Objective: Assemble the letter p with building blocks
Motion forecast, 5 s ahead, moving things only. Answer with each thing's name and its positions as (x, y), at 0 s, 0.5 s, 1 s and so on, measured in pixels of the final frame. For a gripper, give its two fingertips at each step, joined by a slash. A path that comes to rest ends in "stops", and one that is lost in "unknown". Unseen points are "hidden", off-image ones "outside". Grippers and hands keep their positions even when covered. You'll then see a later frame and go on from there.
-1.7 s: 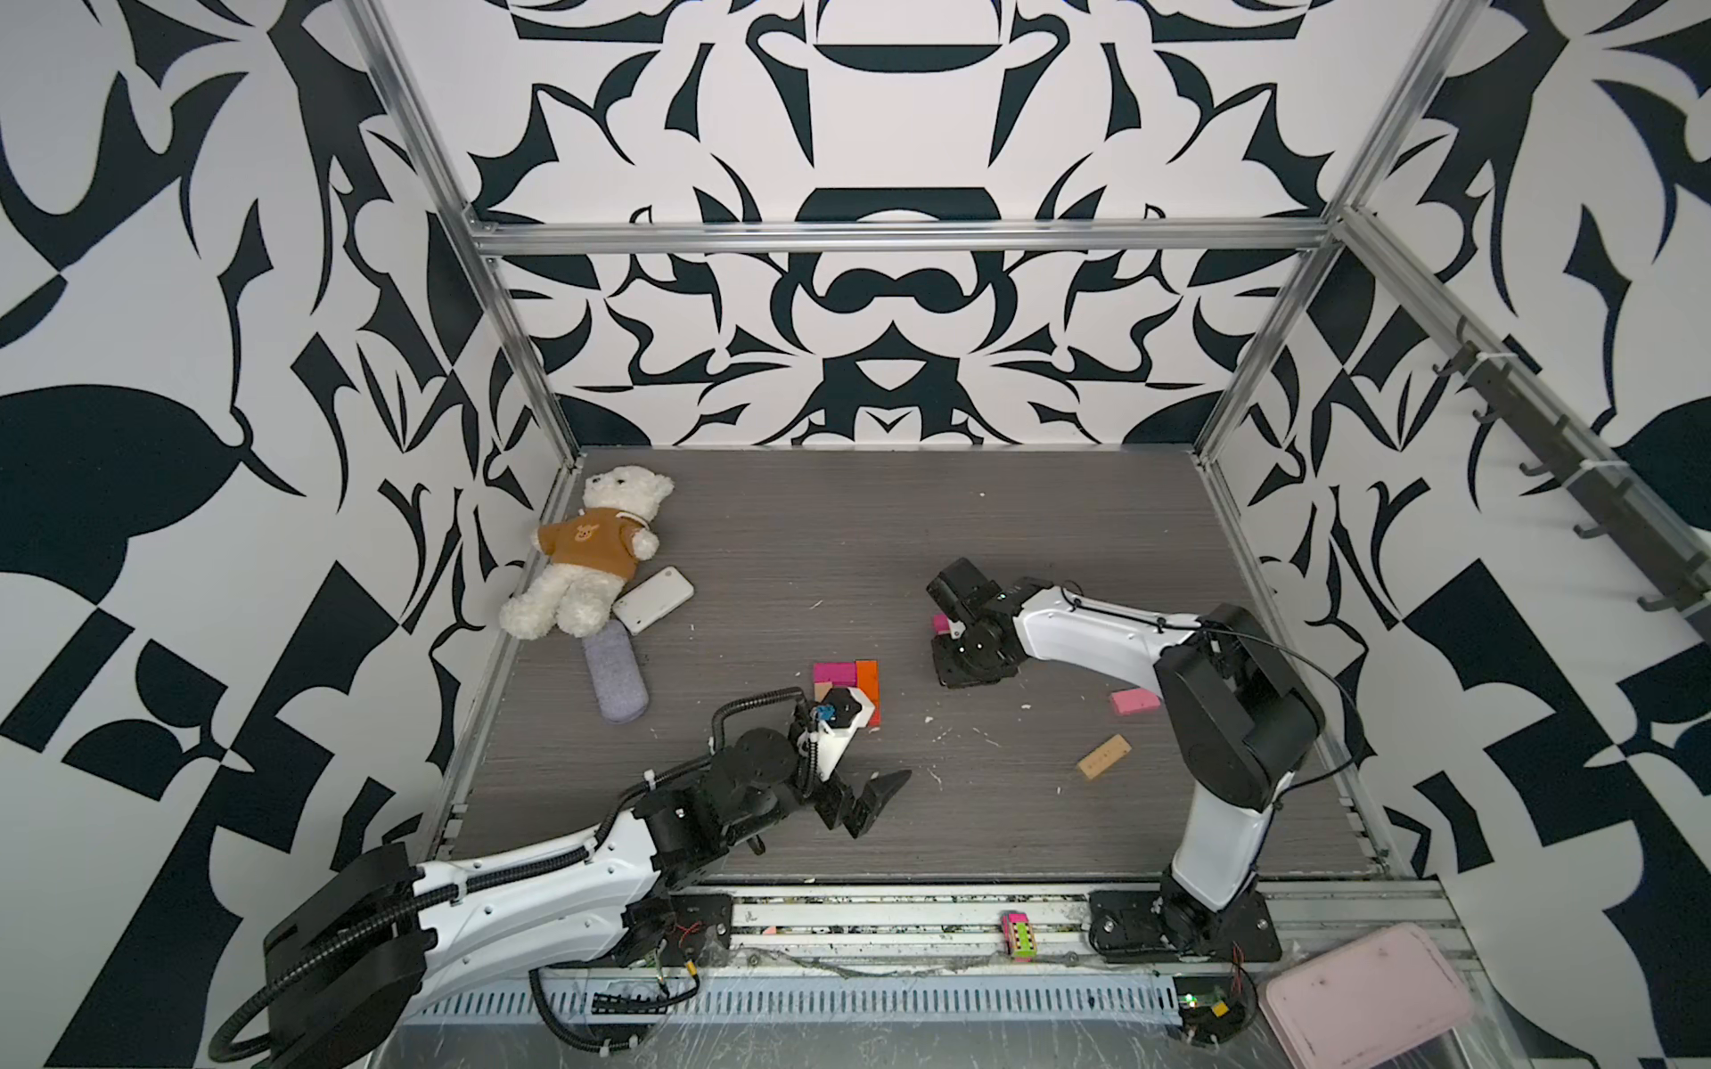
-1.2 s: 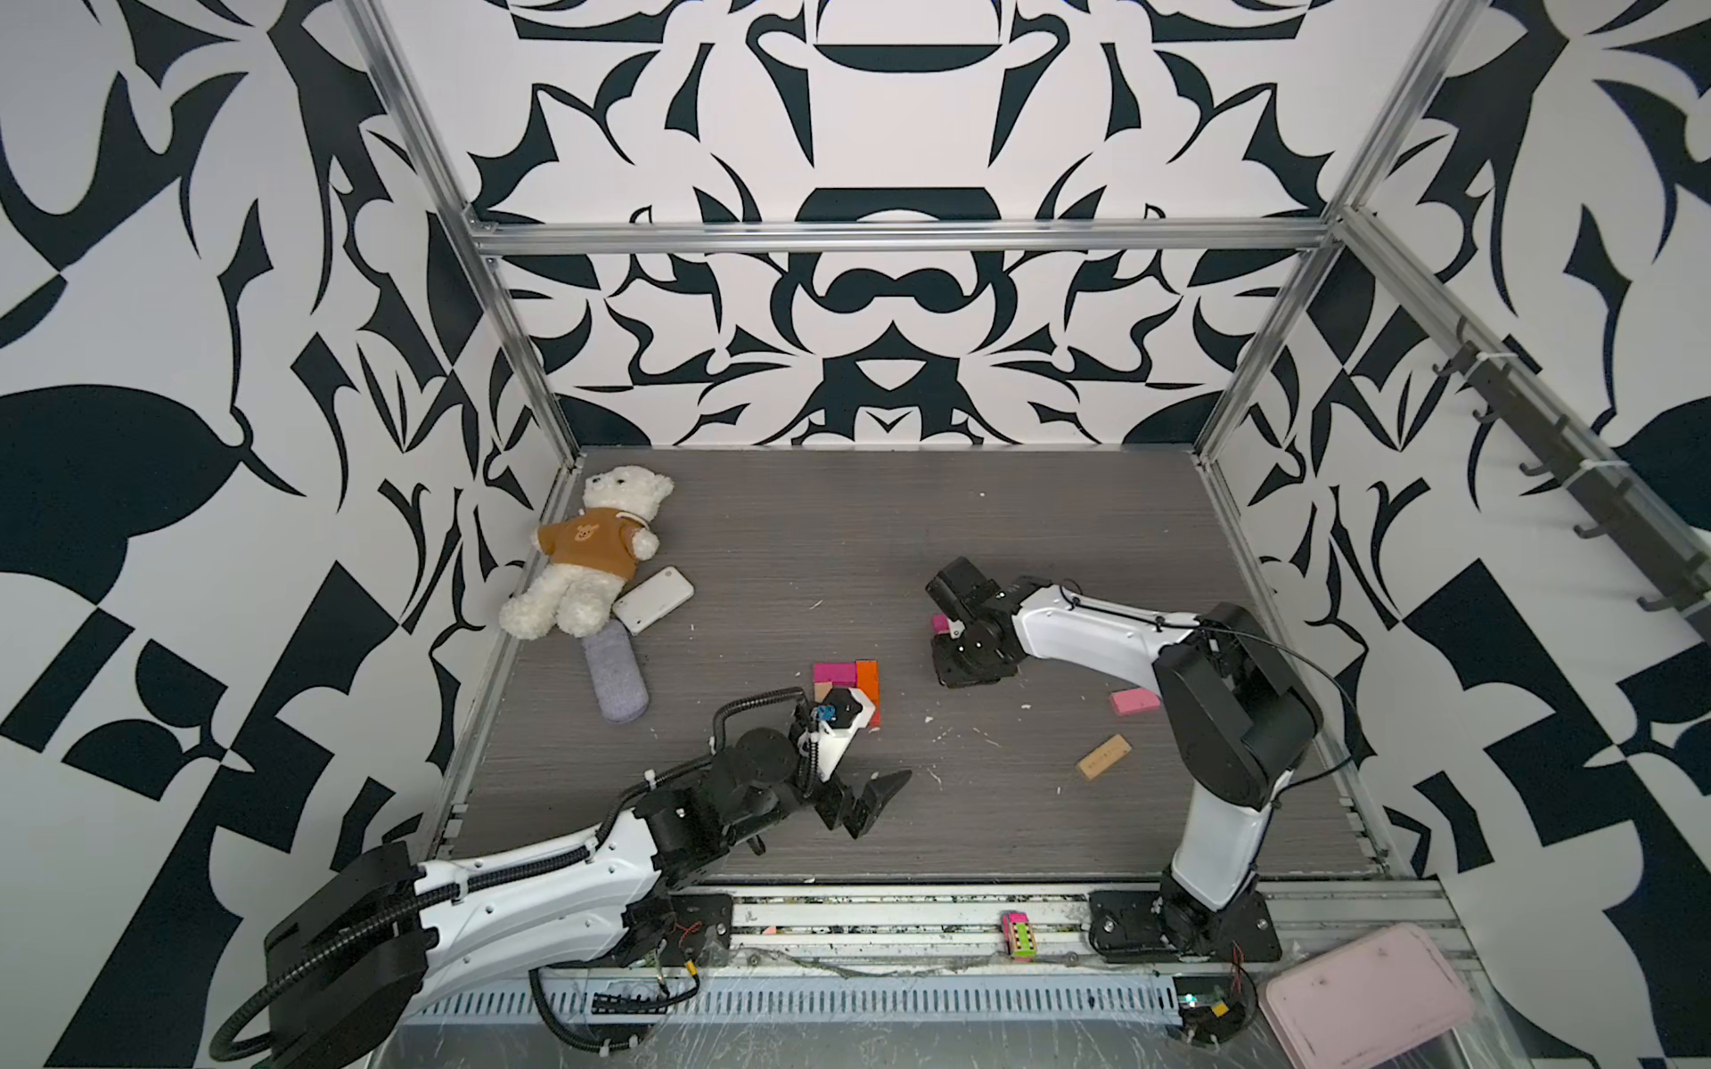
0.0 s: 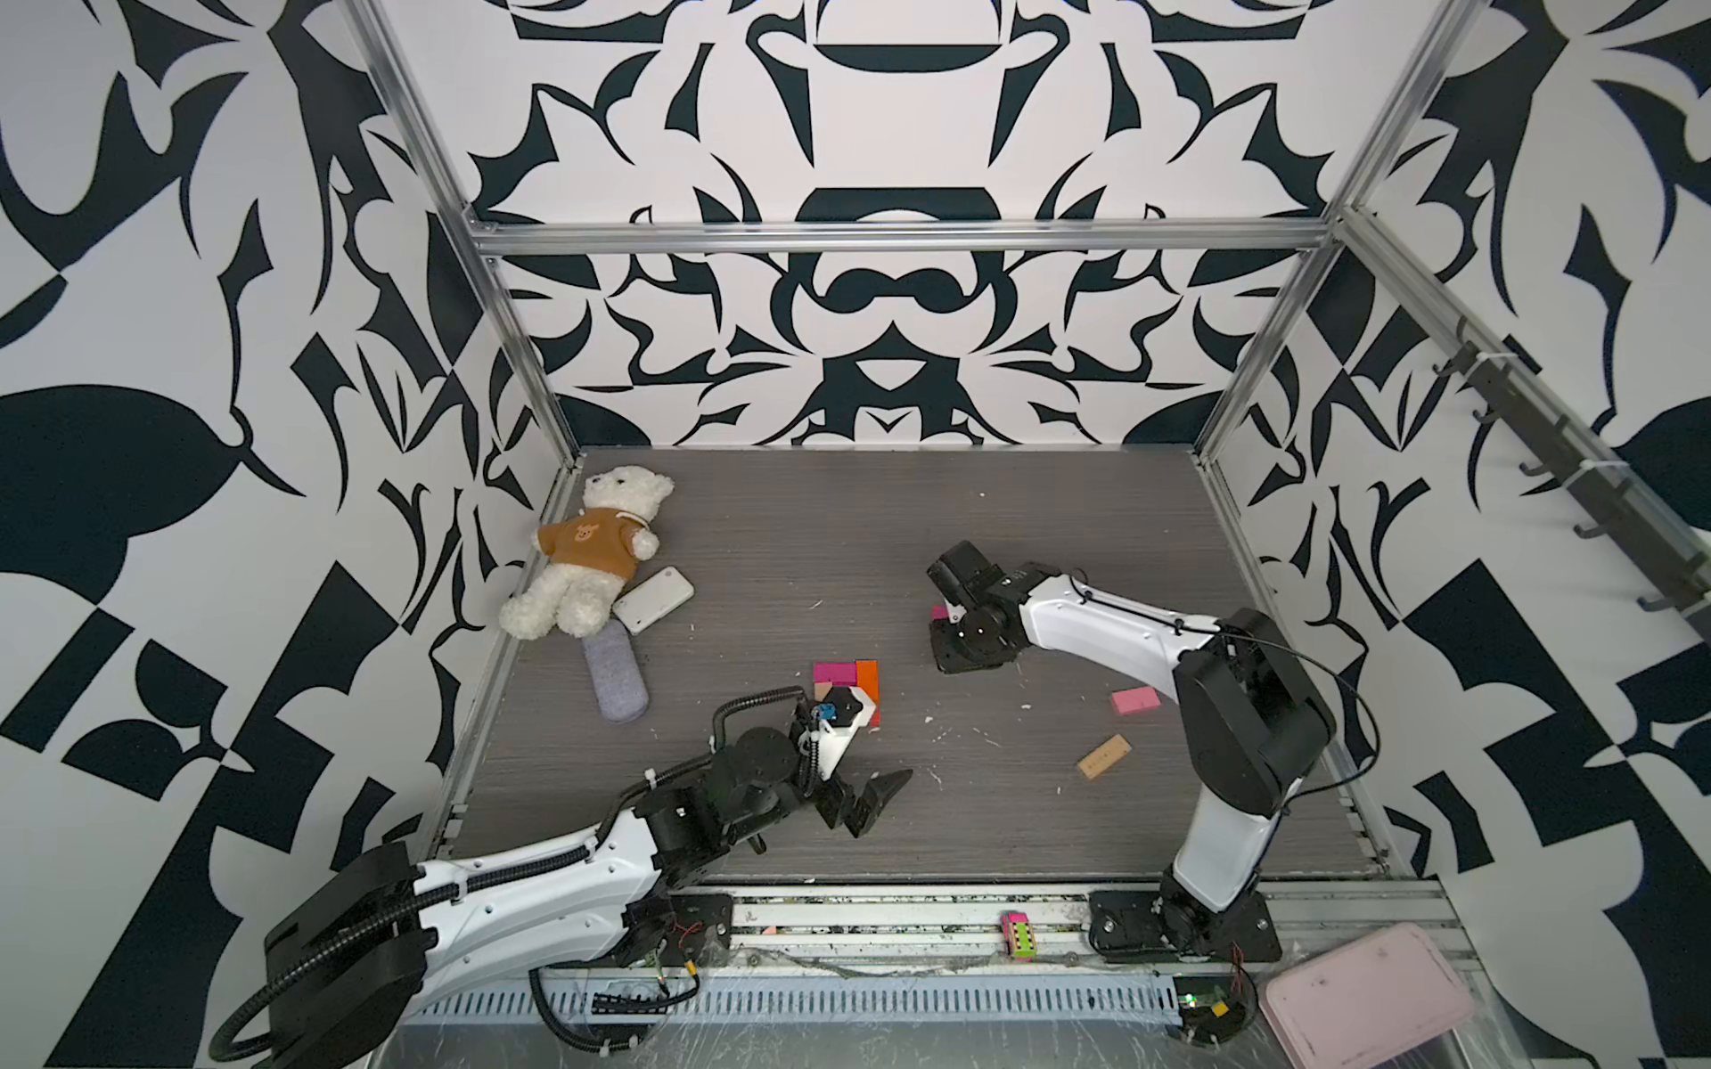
left gripper: (912, 772)/(855, 834) (913, 697)/(872, 749) (928, 629)/(895, 664) (951, 594)/(915, 616) (956, 599)/(919, 621) (959, 604)/(924, 627) stops
right gripper: (941, 668)/(933, 631) (976, 635)/(981, 616) (994, 616)/(1007, 607) (985, 616)/(999, 607) (976, 612)/(992, 604) (971, 607)/(987, 599) (970, 605)/(987, 597) (968, 602)/(984, 594) stops

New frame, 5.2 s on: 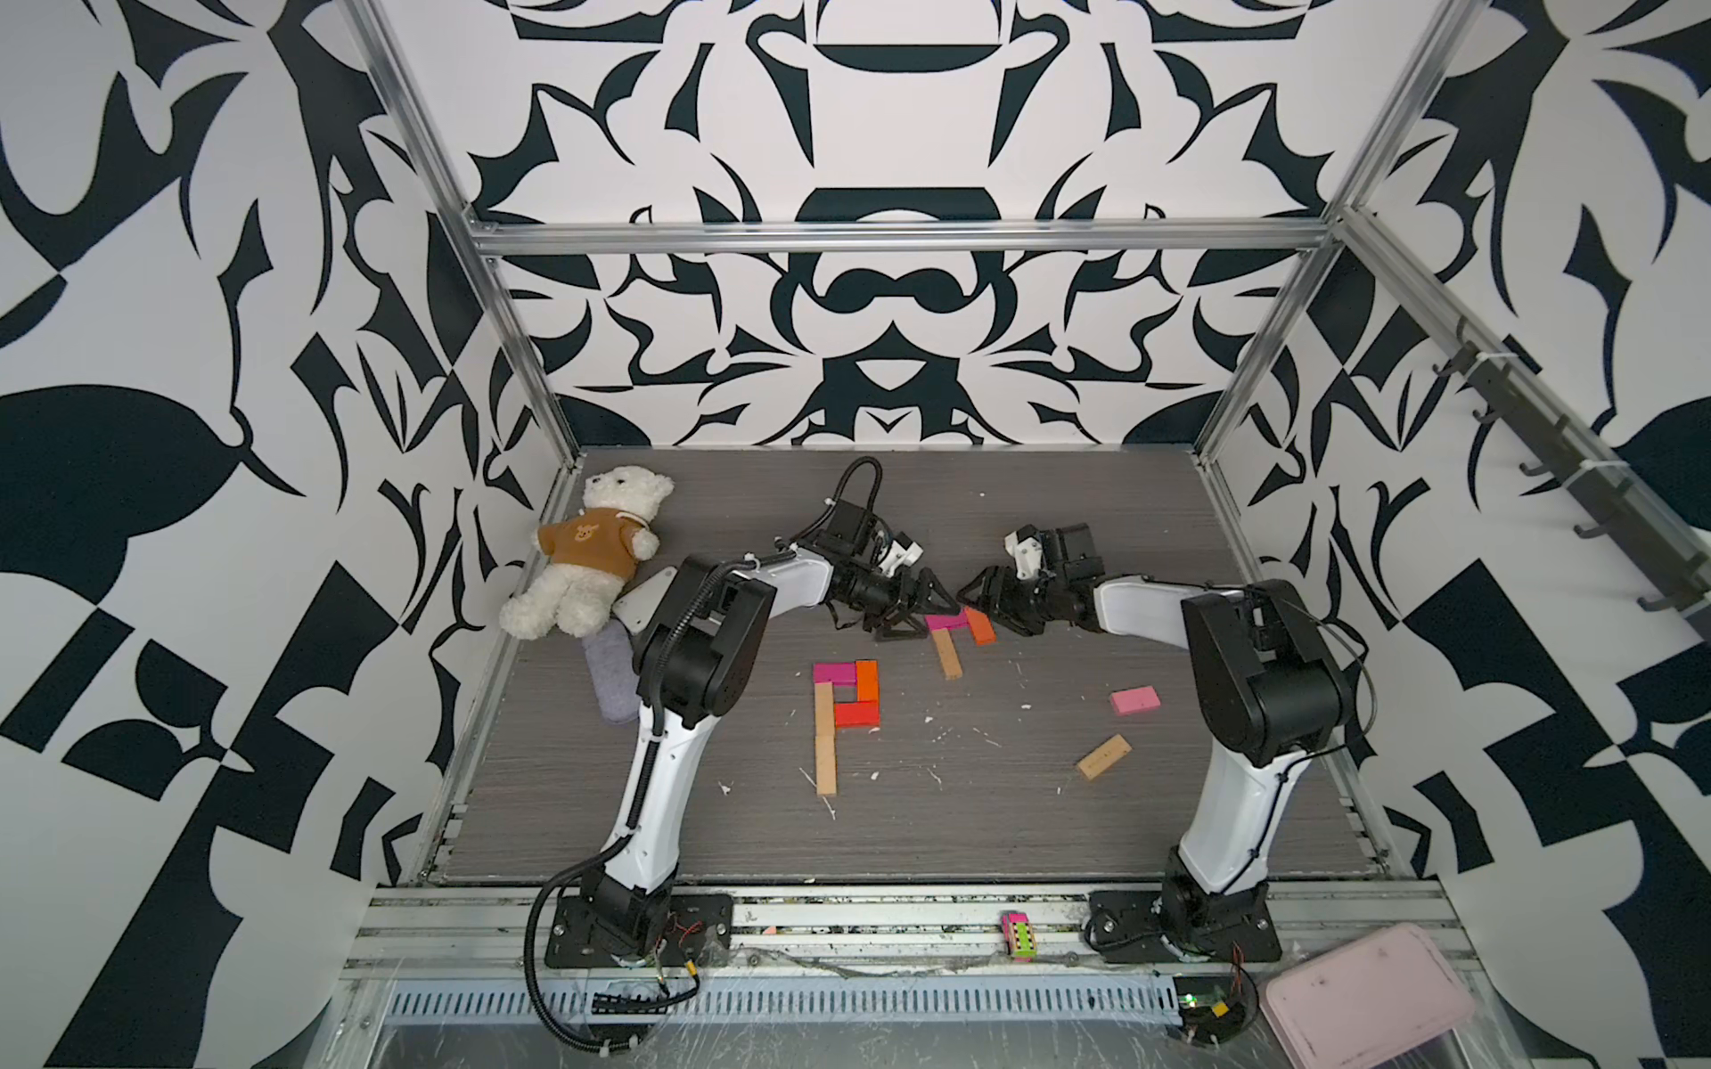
left gripper: (957, 609)/(928, 633) (952, 599)/(917, 623) (947, 576)/(910, 603) (952, 588)/(914, 617) (957, 591)/(920, 620) (960, 593)/(925, 623) (962, 596)/(928, 625) (960, 596)/(925, 626) (957, 596)/(922, 623) (946, 545)/(914, 561) (888, 614)/(854, 648)
right gripper: (957, 596)/(973, 591) (957, 596)/(973, 591) (957, 596)/(973, 591) (957, 596)/(973, 591) (957, 596)/(973, 591) (957, 596)/(973, 591) (960, 596)/(973, 591) (960, 596)/(973, 591) (960, 596)/(973, 591) (987, 577)/(1002, 569) (980, 677)/(991, 658)

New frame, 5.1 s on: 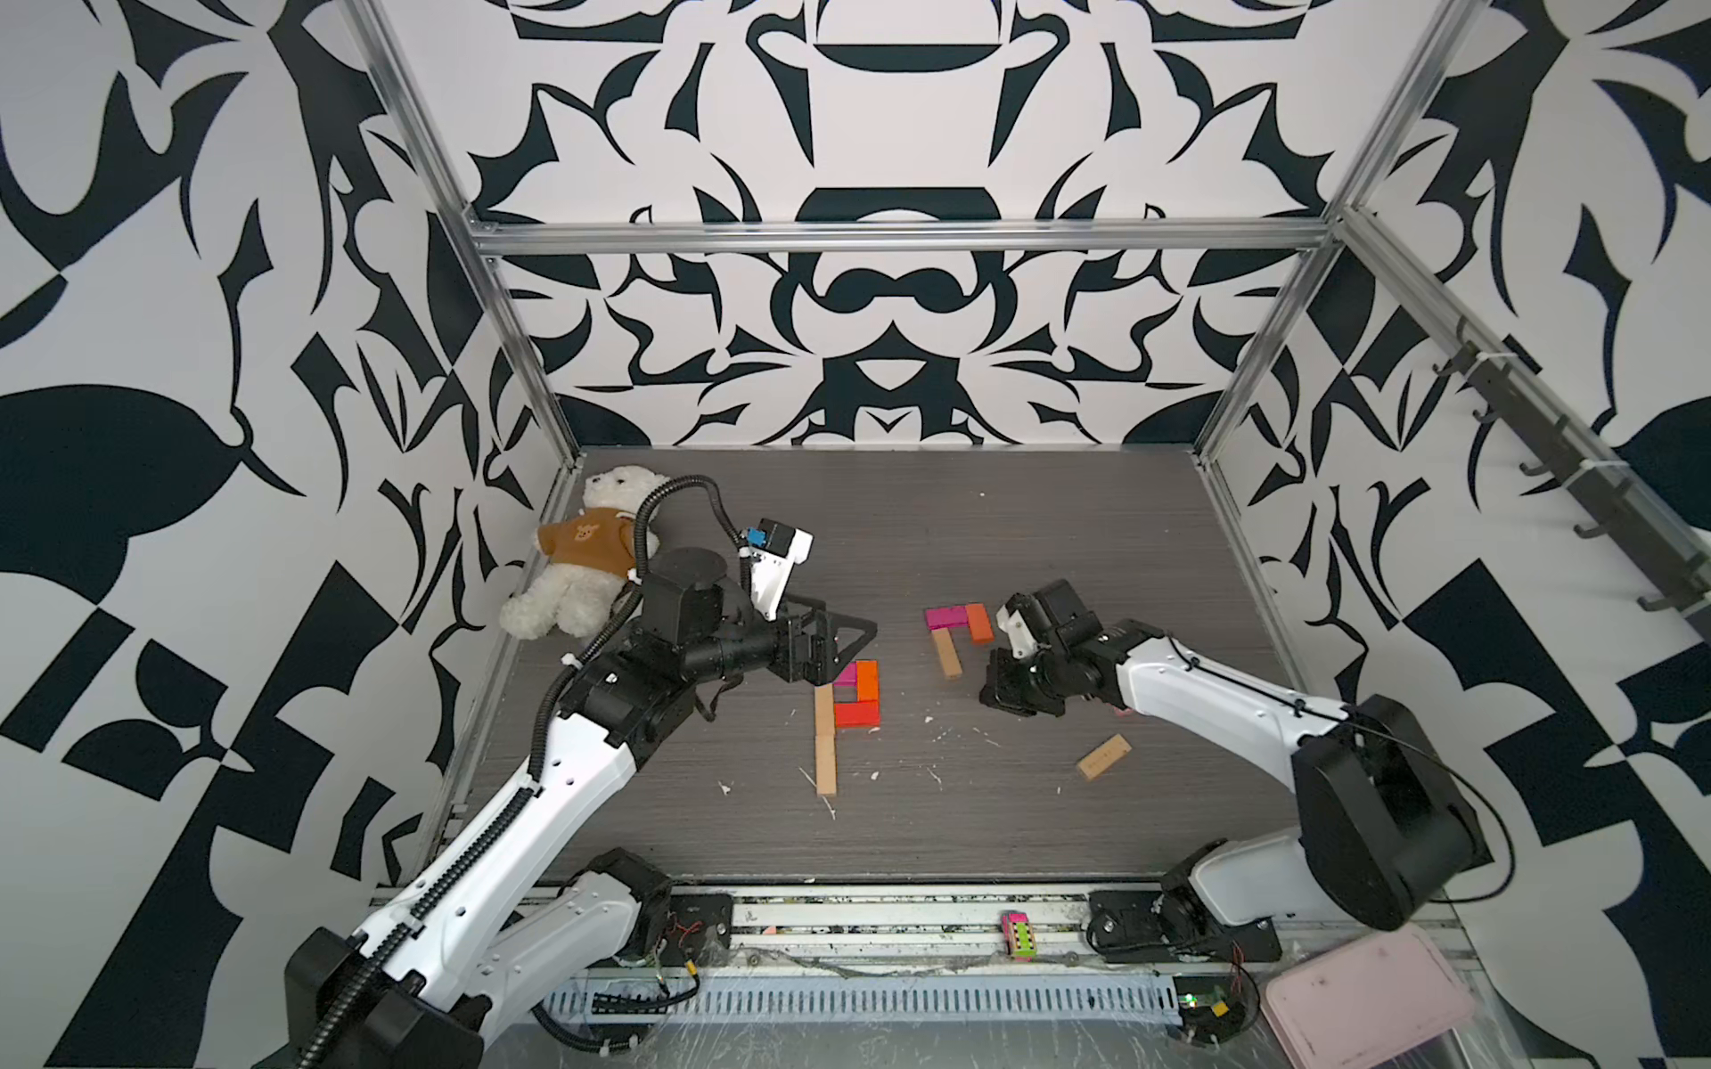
pink block: (1134, 700) (1134, 700) (1134, 700) (1134, 700) (1134, 700) (1134, 700) (1134, 700) (1127, 701) (1111, 702) stops
right gripper: (979, 698)/(989, 676) (962, 692)/(970, 671) (956, 686)/(964, 664) (954, 683)/(962, 662) (952, 682)/(960, 660) (1008, 686)/(1004, 657) (1102, 693)/(1078, 652) (1150, 700)/(1114, 656) (1130, 708)/(1092, 672) (1114, 714)/(1074, 685) (1108, 716)/(1070, 691)

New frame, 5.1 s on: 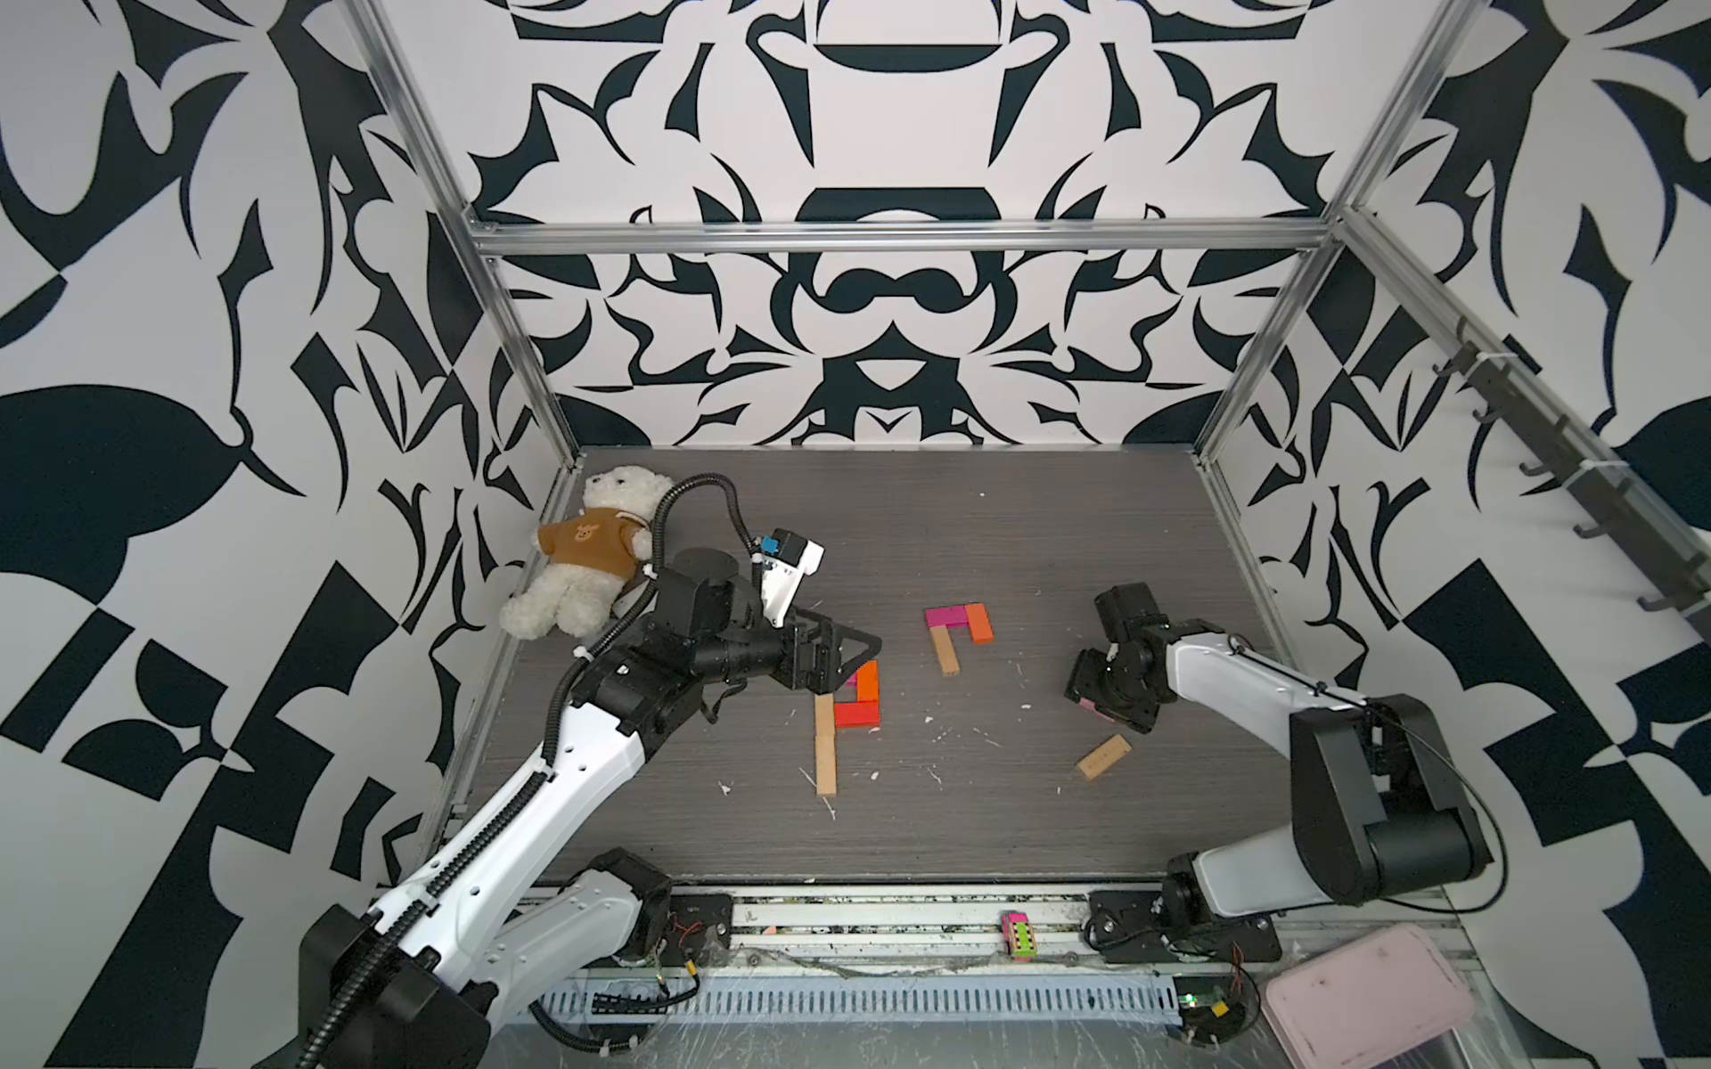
pink block: (1099, 703) hidden hidden hidden hidden hidden hidden hidden (989, 652) stops
left gripper: (882, 644)/(845, 679) (882, 644)/(845, 679) (882, 644)/(845, 679) (882, 644)/(845, 679) (882, 644)/(845, 679) (882, 644)/(845, 679) (882, 644)/(845, 679) (882, 644)/(845, 679) (889, 645)/(851, 678) (915, 649)/(878, 675) (944, 654)/(906, 673)
right gripper: (1107, 716)/(1069, 692) (1059, 676)/(1040, 663) (1006, 659)/(992, 643) (988, 663)/(975, 647) (982, 665)/(969, 649) (977, 665)/(964, 649) (975, 664)/(961, 647) (977, 654)/(963, 636) (996, 645)/(990, 630) (1009, 647)/(1020, 640) (1001, 646)/(1012, 640)

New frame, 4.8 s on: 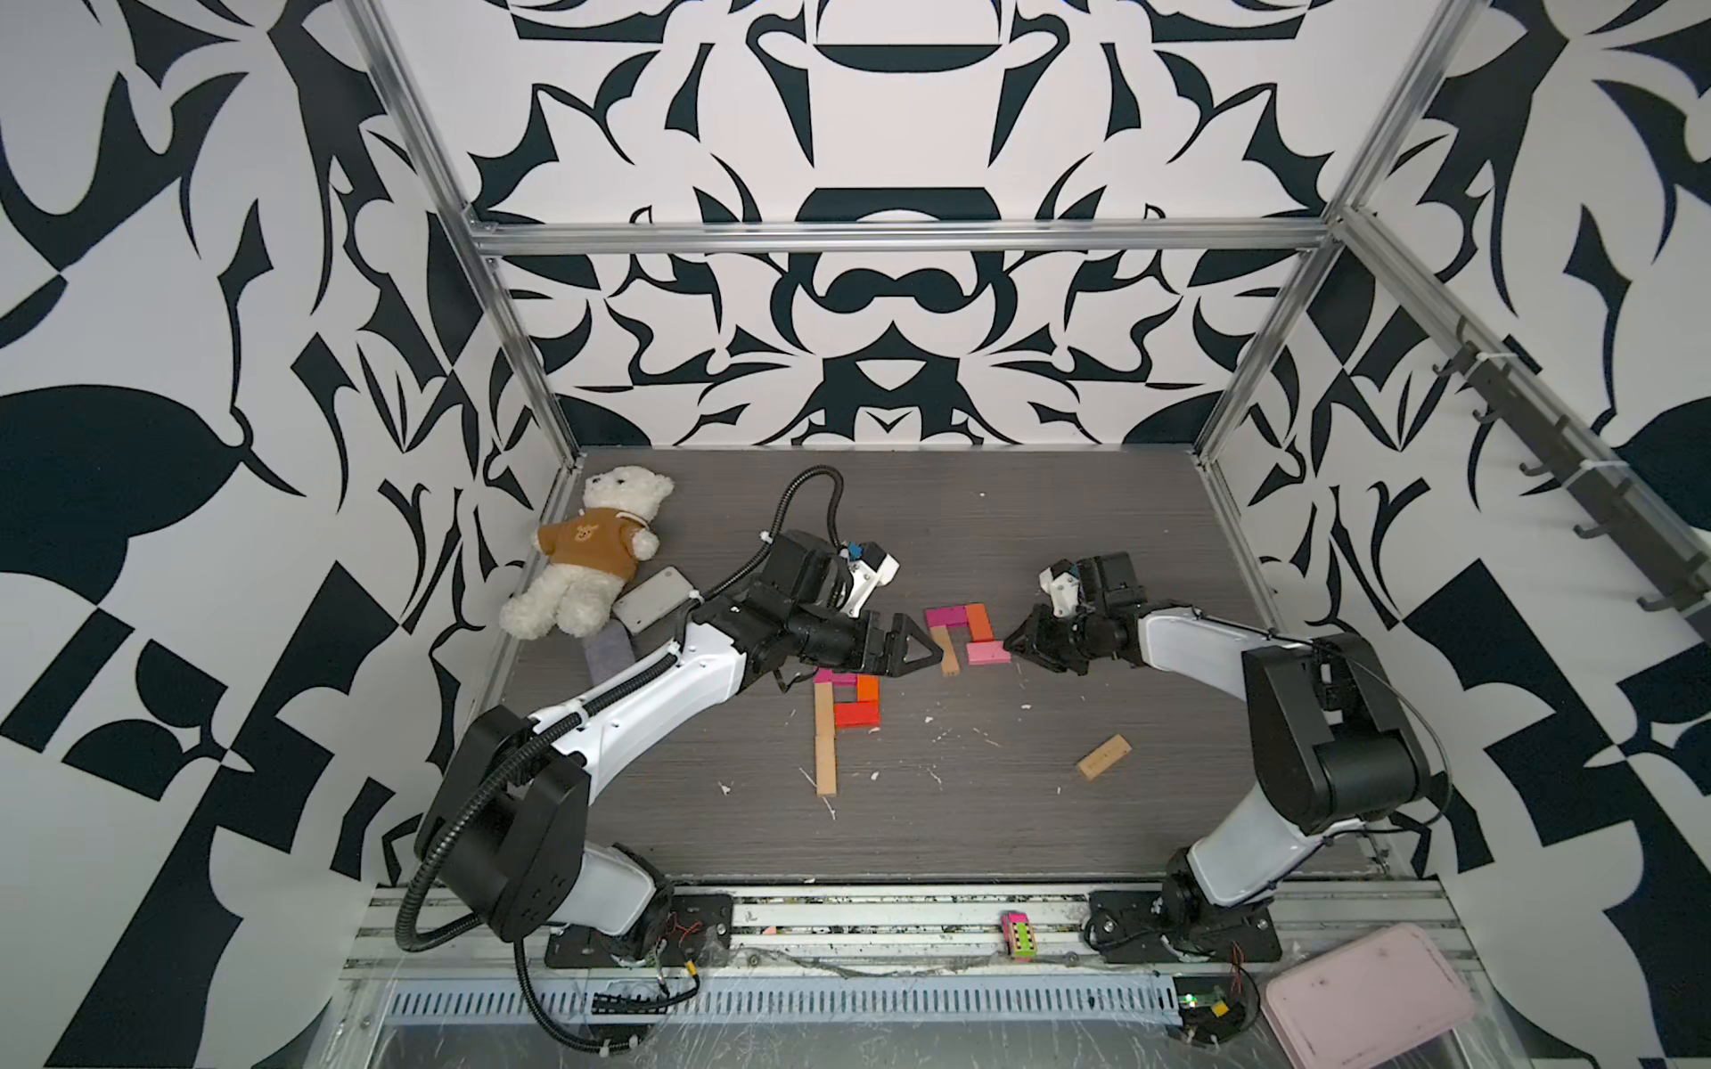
left gripper: (941, 652)/(904, 673) (949, 657)/(909, 673) (949, 657)/(909, 673) (949, 657)/(909, 673) (949, 658)/(909, 674) (949, 660)/(909, 676) (950, 655)/(909, 672) (956, 628)/(911, 651) (961, 616)/(916, 644) (965, 609)/(922, 641) (968, 604)/(925, 639)
right gripper: (1002, 644)/(1013, 639) (1000, 649)/(1011, 641) (995, 647)/(1006, 639) (990, 645)/(1001, 637) (988, 644)/(999, 636) (983, 644)/(994, 636) (982, 639)/(993, 631) (986, 612)/(999, 604) stops

